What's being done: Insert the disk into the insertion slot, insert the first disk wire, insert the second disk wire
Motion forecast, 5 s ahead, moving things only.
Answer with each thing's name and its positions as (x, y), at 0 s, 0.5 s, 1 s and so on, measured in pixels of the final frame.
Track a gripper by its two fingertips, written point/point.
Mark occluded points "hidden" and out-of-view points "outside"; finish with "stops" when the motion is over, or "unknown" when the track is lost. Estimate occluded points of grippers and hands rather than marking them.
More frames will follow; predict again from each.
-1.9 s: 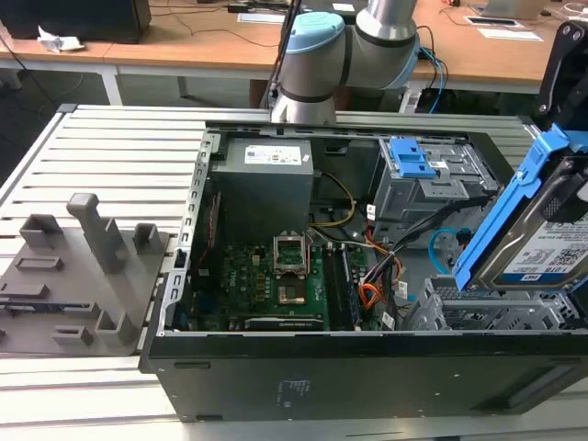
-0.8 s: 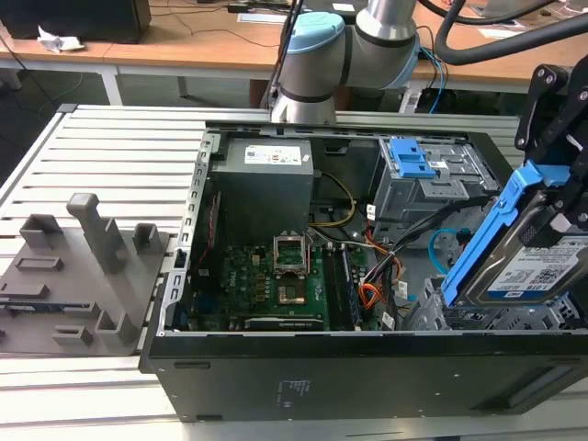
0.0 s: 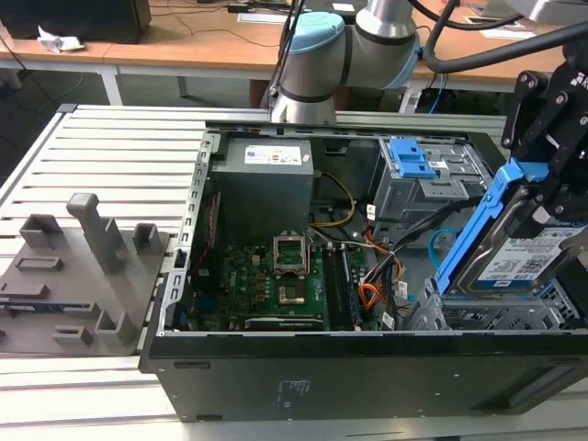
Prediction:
hard disk in blue caddy: (526, 232) (524, 235) (519, 240) (515, 245) (512, 250) (509, 253) (506, 257) (503, 260) (502, 261) (501, 263) (482, 295)
gripper: (505, 206)/(520, 230) (500, 211)/(515, 235) (497, 216)/(511, 239) (492, 224)/(505, 247) (489, 227)/(503, 251) (487, 232)/(499, 255) (484, 235)/(497, 258) (483, 238)/(495, 261) (481, 241)/(493, 264) stops

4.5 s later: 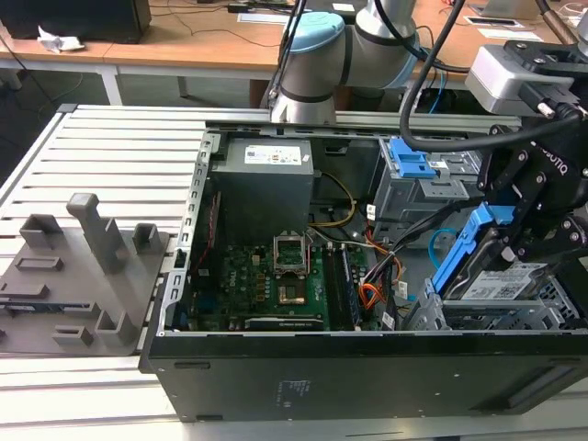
hard disk in blue caddy: (501, 263) (482, 295) (470, 314) stops
gripper: (481, 241)/(493, 264) (480, 241)/(493, 265) (479, 238)/(494, 267) (485, 252)/(486, 254) (486, 253)/(486, 254) (499, 251)/(500, 251) (499, 255)/(499, 256) (493, 264)/(493, 265) (493, 270)/(493, 271) (488, 277)/(488, 278) (487, 285)/(488, 285)

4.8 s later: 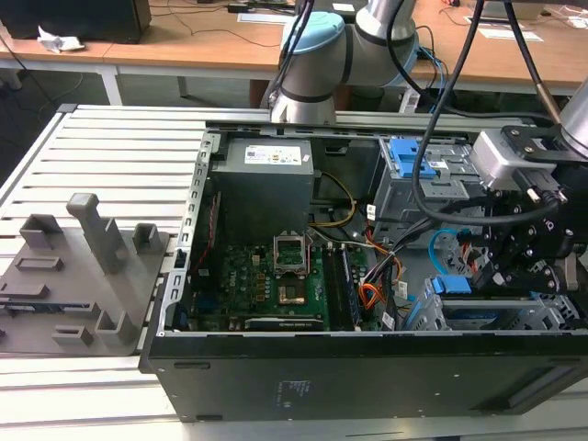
gripper: (487, 284)/(487, 284) (487, 285)/(487, 285) (487, 285)/(487, 285) (500, 268)/(500, 269) (502, 266)/(502, 266) (502, 265)/(502, 266) (498, 258)/(507, 274) (500, 251)/(512, 273) (509, 238)/(522, 260) (507, 233)/(520, 255) (502, 225)/(514, 246)

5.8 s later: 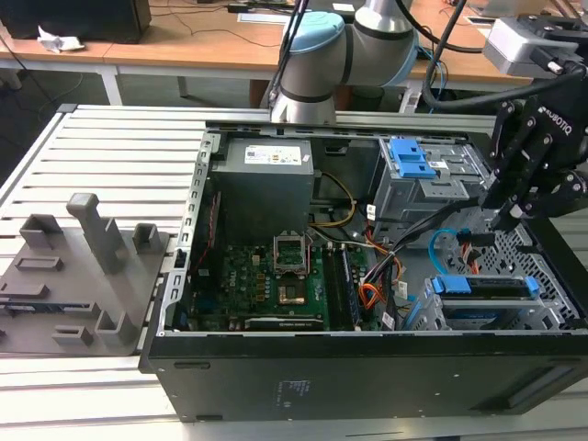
red and orange disk power wire with black connector: (472, 252) (472, 252) (472, 252) (472, 252) (472, 252) (471, 252) (470, 253) (474, 253) (478, 256) (482, 260) (486, 265)
gripper: (490, 206)/(501, 224) (485, 212)/(496, 230) (480, 219)/(490, 237) (477, 227)/(487, 245) (476, 229)/(486, 247) (480, 235)/(482, 240) (480, 235)/(483, 240) (487, 235)/(489, 240) (489, 240)/(492, 245) (495, 251)/(498, 256) (501, 261)/(504, 266)

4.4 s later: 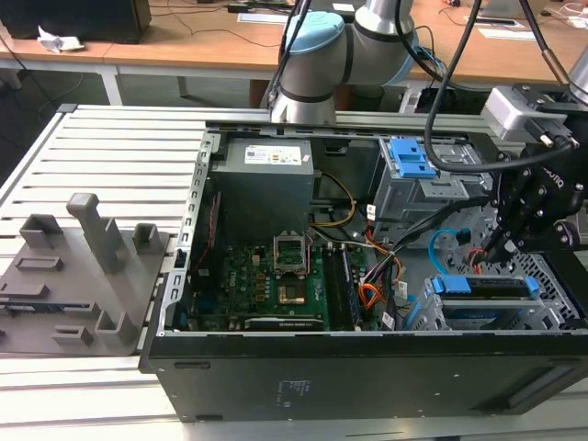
red and orange disk power wire with black connector: (481, 259) (485, 264) (487, 267) stops
gripper: (494, 248)/(497, 253) (498, 256)/(501, 262) (503, 265)/(506, 270) (502, 268)/(505, 274) (501, 271)/(504, 276) (502, 274)/(505, 279) (504, 277)/(507, 282) (503, 276)/(506, 283) (509, 265)/(516, 277) (527, 243)/(535, 255) (530, 239)/(538, 251)

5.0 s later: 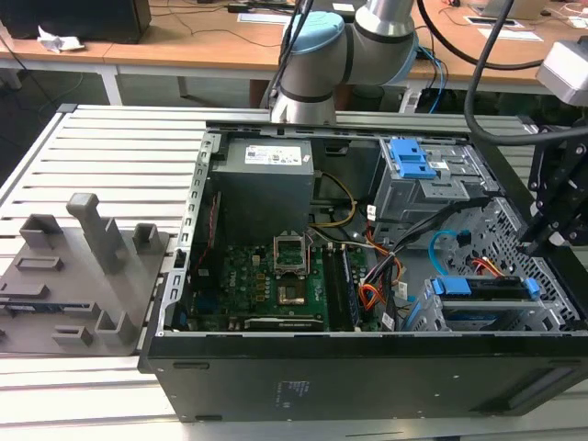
gripper: (530, 239)/(538, 251) (532, 242)/(536, 247) (533, 244)/(533, 244) (505, 247)/(506, 247) (503, 247)/(504, 248) (503, 247)/(503, 248) (503, 247)/(503, 248) (501, 245)/(504, 251) (499, 243)/(506, 254) stops

